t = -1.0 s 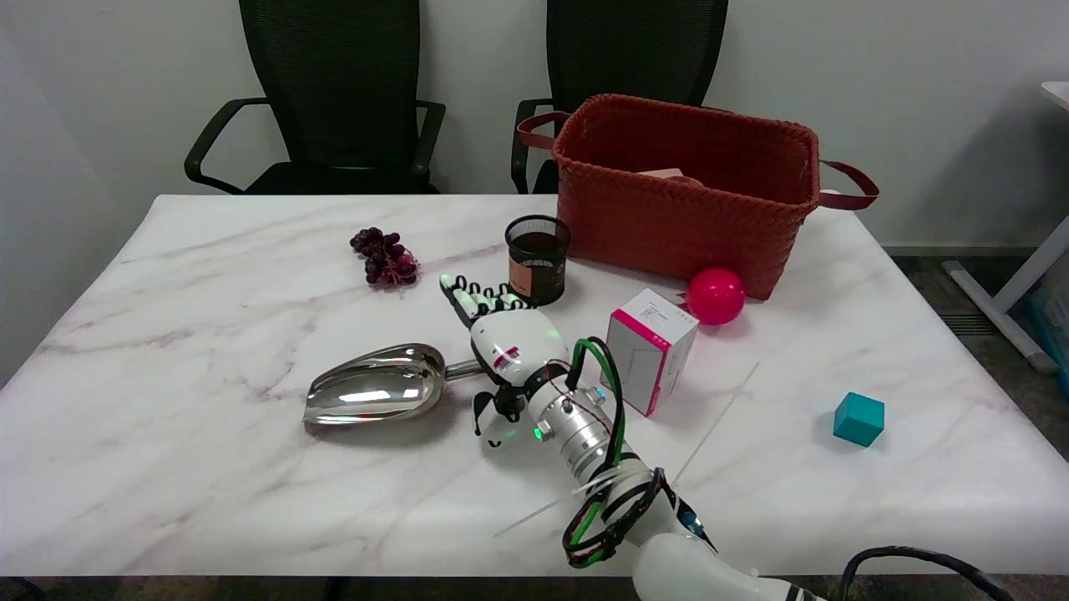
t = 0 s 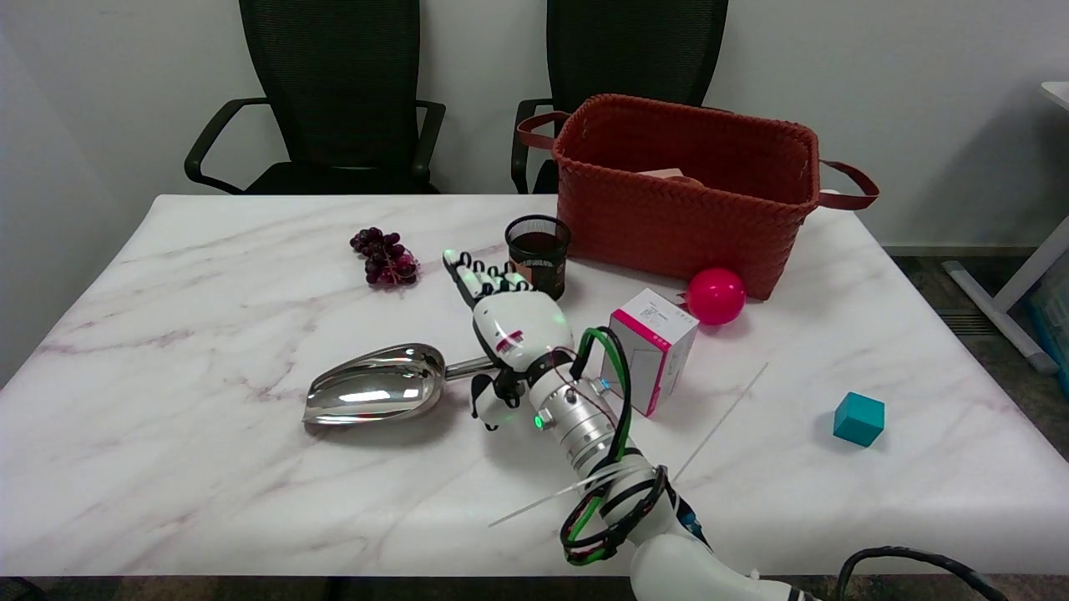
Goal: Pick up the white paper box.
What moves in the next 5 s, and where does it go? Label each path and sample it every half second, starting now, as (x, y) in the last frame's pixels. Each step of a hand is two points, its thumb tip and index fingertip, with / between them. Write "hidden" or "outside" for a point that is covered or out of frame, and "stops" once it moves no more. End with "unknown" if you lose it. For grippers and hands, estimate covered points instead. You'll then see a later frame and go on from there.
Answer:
blue jar with pink lid: hidden hidden hidden hidden (837, 332) (812, 342) stops
white robot hand: (491, 427)/(448, 254) (491, 354)/(496, 170) (523, 275)/(603, 109) (560, 332)/(720, 134) (623, 377)/(773, 195) (647, 372)/(789, 224) (647, 367)/(780, 245) (634, 373)/(756, 264) (614, 379)/(727, 276) (605, 377)/(713, 279) (600, 373)/(703, 279)

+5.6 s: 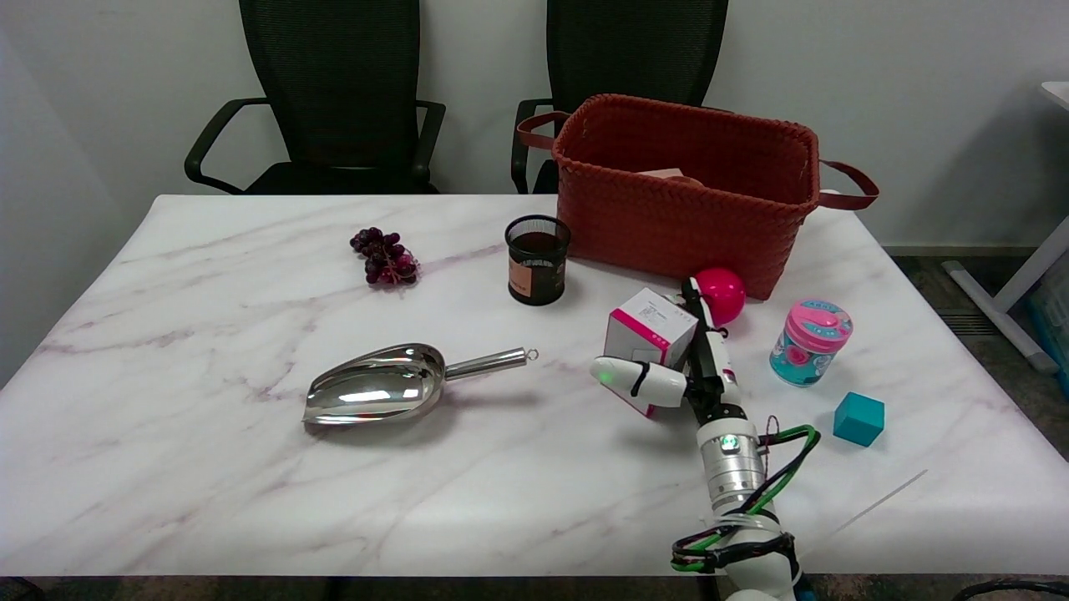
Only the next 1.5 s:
white paper box with pink stripe: (648, 352) (647, 334) (647, 317) (646, 299)
white robot hand: (593, 367)/(690, 279) (592, 341)/(690, 274) (592, 314)/(691, 269) (591, 287)/(692, 264)

